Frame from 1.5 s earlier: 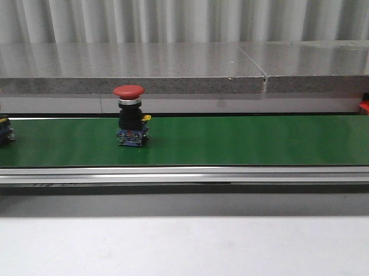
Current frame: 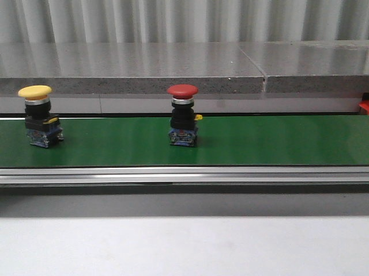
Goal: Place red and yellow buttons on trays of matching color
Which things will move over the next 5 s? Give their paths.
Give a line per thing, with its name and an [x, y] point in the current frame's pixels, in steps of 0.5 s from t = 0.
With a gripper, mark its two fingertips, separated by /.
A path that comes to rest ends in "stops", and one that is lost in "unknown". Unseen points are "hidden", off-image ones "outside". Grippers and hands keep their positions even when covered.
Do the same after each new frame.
red push button: [183, 116] [200, 116] [217, 116] [239, 93] [258, 58] hidden hidden hidden hidden hidden hidden
yellow push button: [40, 117] [57, 116] [73, 116] [91, 116] [109, 116] [125, 116] [143, 116] [161, 116] [176, 115] [194, 115] [213, 115]
right gripper: outside outside outside [218, 87]/[243, 82] [238, 49]/[261, 46] outside outside outside outside outside [344, 59]/[361, 56]

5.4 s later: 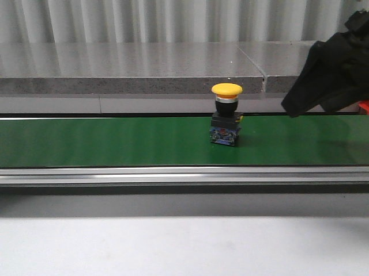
yellow push button: [226, 115] [245, 115] [263, 114] [324, 70] hidden hidden hidden hidden hidden hidden hidden
right gripper: [288, 113]/[327, 109] [270, 115]/[302, 110] [252, 116]/[276, 111] [314, 65]/[327, 61] outside outside outside outside outside outside outside

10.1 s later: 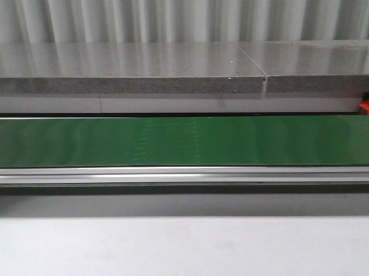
red push button: hidden hidden hidden hidden hidden hidden hidden hidden hidden [1, 122] [8, 118]

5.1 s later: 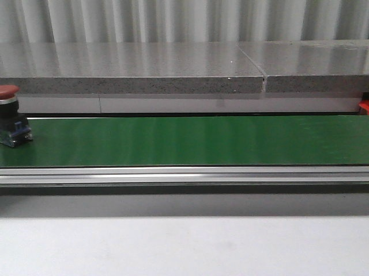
red push button: [10, 117] [28, 116] [47, 116] [67, 116] [86, 116] [105, 116] [123, 116] [140, 116] [158, 116] [177, 115] [196, 115]
yellow push button: hidden hidden hidden hidden hidden hidden hidden [0, 125] [3, 119] [16, 117] [33, 116]

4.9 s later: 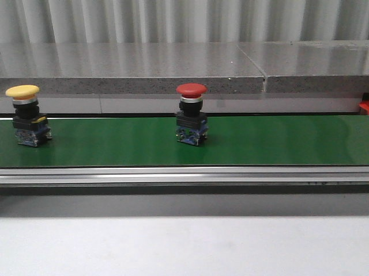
red push button: [191, 115] [213, 114] [233, 114] [251, 114] [270, 97] hidden hidden hidden hidden hidden hidden
yellow push button: [28, 116] [49, 116] [69, 116] [87, 116] [106, 115] [125, 115] [145, 115] [166, 114] [185, 114] [203, 114] [222, 114]
right gripper: outside outside [283, 82]/[336, 76] [237, 118]/[283, 110] [250, 103]/[281, 96] outside outside outside outside outside outside

